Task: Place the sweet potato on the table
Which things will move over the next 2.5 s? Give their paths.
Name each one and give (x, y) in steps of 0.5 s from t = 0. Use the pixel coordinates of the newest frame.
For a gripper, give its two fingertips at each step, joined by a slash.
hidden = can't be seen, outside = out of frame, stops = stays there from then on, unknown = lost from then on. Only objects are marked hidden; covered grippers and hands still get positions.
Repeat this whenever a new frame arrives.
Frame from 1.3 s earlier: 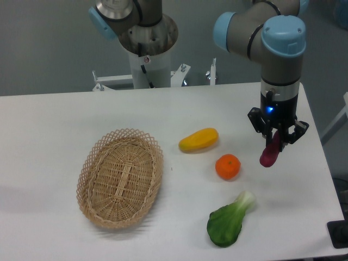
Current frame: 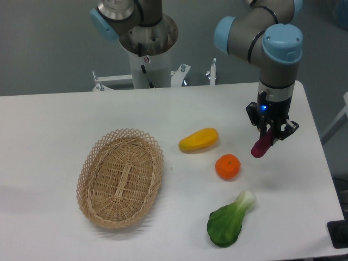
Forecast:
purple sweet potato: (264, 143) (271, 143) (261, 145) (256, 147) stops
gripper: (272, 143)/(262, 138) (282, 142)/(274, 136) (267, 146)/(260, 139) (266, 147)/(256, 136) (288, 146)/(265, 130) (304, 139)/(274, 128)

